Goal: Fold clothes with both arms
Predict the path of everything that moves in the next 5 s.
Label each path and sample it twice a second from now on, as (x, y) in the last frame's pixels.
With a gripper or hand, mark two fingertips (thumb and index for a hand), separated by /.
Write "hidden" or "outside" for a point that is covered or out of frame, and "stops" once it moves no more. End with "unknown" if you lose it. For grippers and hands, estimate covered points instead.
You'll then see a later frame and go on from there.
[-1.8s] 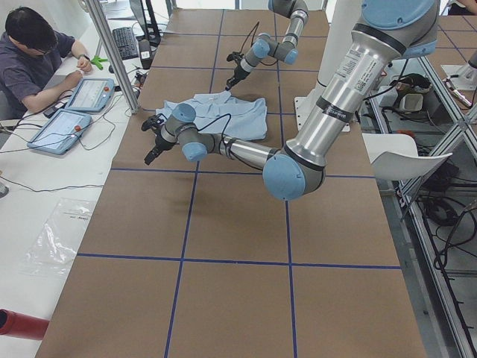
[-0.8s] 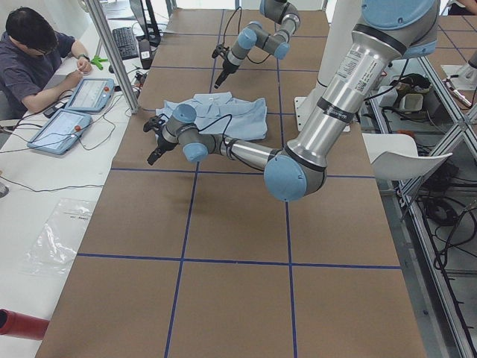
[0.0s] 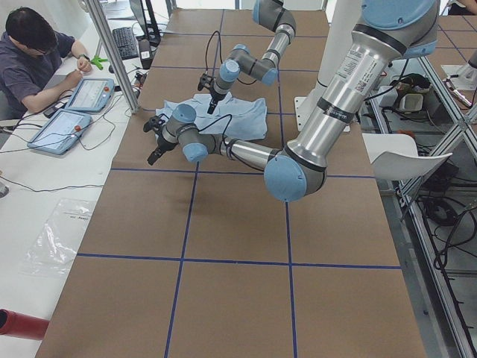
robot's left gripper: (151, 164)/(163, 152) (151, 164)/(163, 152) (151, 164)/(163, 153) (151, 163)/(163, 152) (153, 164)/(165, 153) (154, 165)/(166, 153) (156, 163)/(168, 152) (176, 149)/(186, 135) (224, 136)/(230, 121) (254, 136)/(255, 121) (260, 139)/(259, 127)
robot's right gripper: (209, 113)/(214, 100) (215, 119)/(219, 105) (215, 119)/(219, 105) (216, 118)/(219, 103) (216, 109)/(218, 94) (219, 91)/(219, 75) (220, 72)/(220, 57) (223, 72)/(223, 62) (229, 72)/(231, 67) (231, 74)/(234, 69) (232, 75)/(235, 70)

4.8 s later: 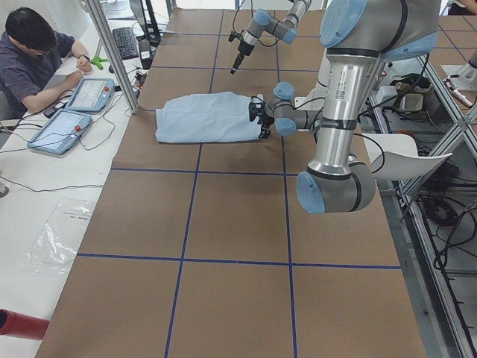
hand on the left: (78, 71)/(83, 73) (78, 71)/(83, 73) (78, 71)/(83, 73) (78, 71)/(82, 73) (78, 72)/(82, 74) (78, 72)/(82, 74) (78, 72)/(82, 74) (78, 72)/(82, 74) (78, 72)/(82, 74) (78, 70)/(82, 73) (70, 66)/(73, 67)
robot's left gripper: (260, 138)/(259, 124) (261, 139)/(259, 128) (261, 136)/(260, 130) (261, 132)/(261, 132) (261, 131)/(261, 130) (261, 129)/(261, 129) (260, 129)/(260, 129) (261, 129)/(260, 129) (261, 128)/(260, 128) (261, 124)/(261, 124) (266, 109)/(266, 109)
robot's right gripper: (232, 75)/(235, 69) (233, 75)/(235, 70) (233, 76)/(236, 71) (235, 79)/(239, 74) (244, 90)/(253, 86) (253, 104)/(262, 99) (257, 110)/(266, 105) (257, 111)/(265, 106) (258, 110)/(260, 109) (257, 108)/(257, 108) (263, 92)/(263, 92)

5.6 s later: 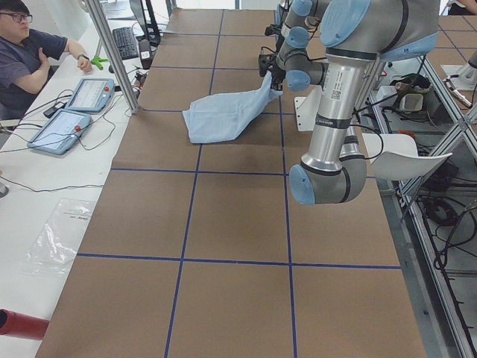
light blue shirt: (227, 113) (222, 115) (217, 117) (215, 118) stops
hand on the left: (43, 55)/(40, 49) (52, 61)/(53, 59) (60, 67)/(65, 70) (67, 69)/(73, 72) (73, 70)/(79, 73) (79, 71)/(84, 73) (77, 71)/(83, 72) stops
robot's left gripper: (271, 88)/(271, 88) (243, 93)/(243, 92) (209, 107)/(209, 107) (195, 122)/(195, 122) (192, 129)/(192, 129) (191, 132)/(191, 131) (189, 134)/(191, 125) (188, 135)/(191, 121) stops
robot's right gripper: (271, 73)/(271, 73) (250, 73)/(250, 73) (220, 85)/(221, 85) (201, 96)/(201, 96) (197, 101)/(197, 101) (196, 103)/(196, 103) (192, 103)/(197, 100) (195, 106)/(204, 99) (204, 107)/(211, 100) (211, 109)/(216, 102) (215, 109)/(216, 107)

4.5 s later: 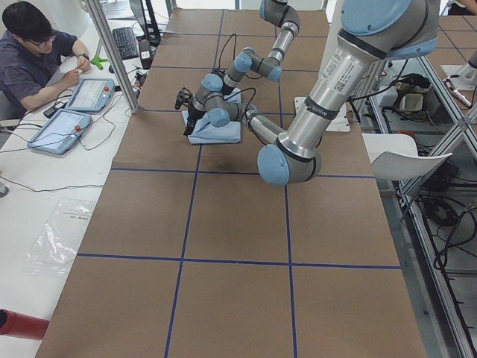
robot's right gripper: (211, 109)/(216, 103) (215, 108)/(215, 108) (211, 104)/(211, 104) (201, 97)/(201, 97) (197, 98)/(200, 94) (205, 92)/(211, 84) (228, 92)/(232, 84) (233, 99)/(237, 91) (231, 104)/(235, 96) (232, 99)/(236, 91) (228, 80)/(231, 72)

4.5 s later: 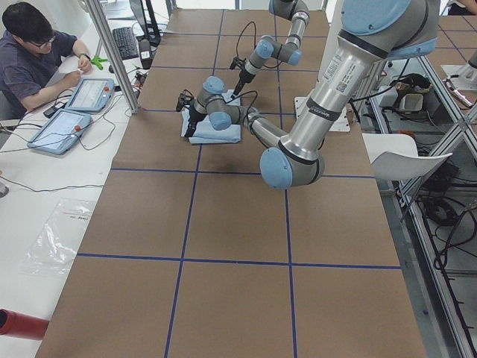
robot's left gripper: (187, 137)/(190, 123) (190, 137)/(195, 122) (179, 150)/(191, 137) (169, 195)/(186, 179) (192, 242)/(204, 219) (214, 261)/(224, 236) (216, 264)/(226, 239) (216, 262)/(225, 236) (215, 264)/(224, 237) stops
robot's right gripper: (232, 98)/(236, 90) (226, 78)/(230, 69) (211, 46)/(212, 37) (212, 16)/(210, 8) (231, 10)/(230, 3) (237, 8)/(236, 2) (238, 3)/outside (243, 4)/outside (245, 5)/outside (245, 5)/outside (242, 5)/outside

